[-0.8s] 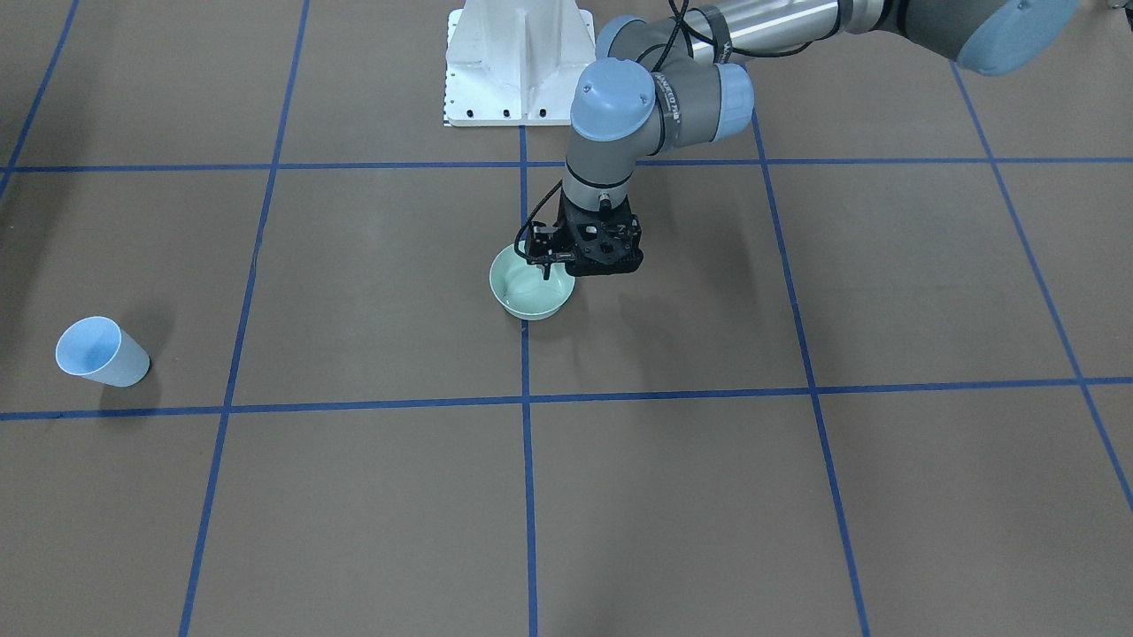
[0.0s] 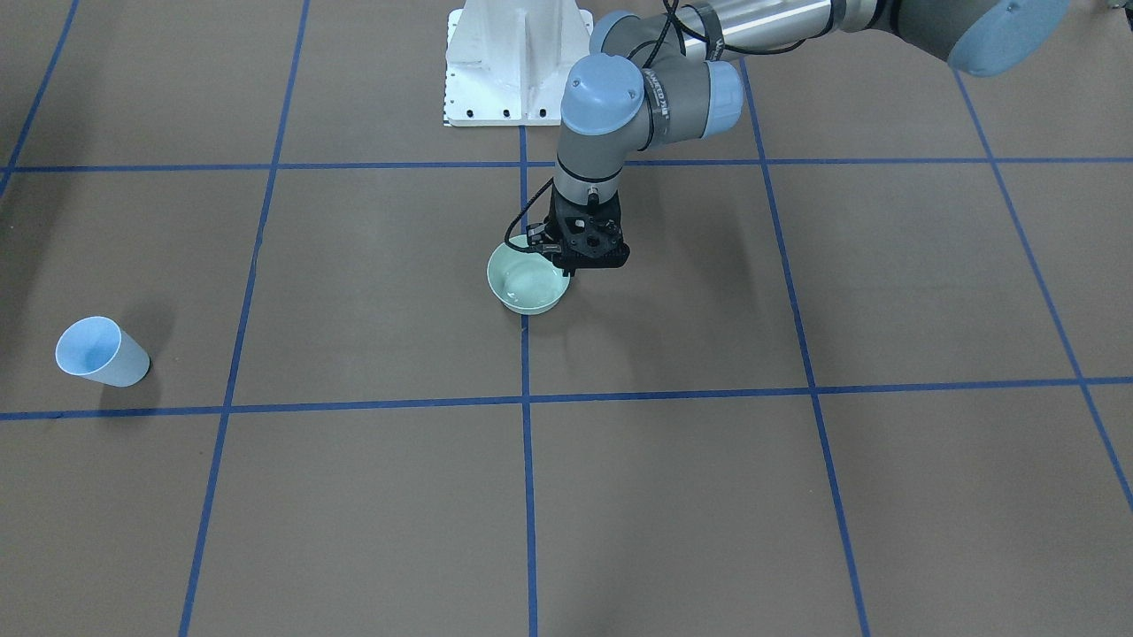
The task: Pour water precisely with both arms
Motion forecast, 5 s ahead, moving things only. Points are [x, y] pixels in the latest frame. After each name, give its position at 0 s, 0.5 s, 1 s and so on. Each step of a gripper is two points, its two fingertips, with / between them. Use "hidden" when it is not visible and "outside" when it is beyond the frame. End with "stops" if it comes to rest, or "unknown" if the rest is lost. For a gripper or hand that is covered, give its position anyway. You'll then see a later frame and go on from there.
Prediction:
pale green bowl: [528, 278] [576, 261] [627, 244] [749, 254] [871, 263] [934, 275] [937, 288] stops
robot's left gripper: [560, 283]/[557, 283] [561, 266]/[560, 266] [671, 254]/[670, 254] [849, 264]/[848, 263] [957, 267]/[955, 267] [968, 291]/[966, 291] [970, 300]/[969, 299] [974, 309]/[966, 307] [993, 310]/[956, 296] [1097, 311]/[1034, 291] outside

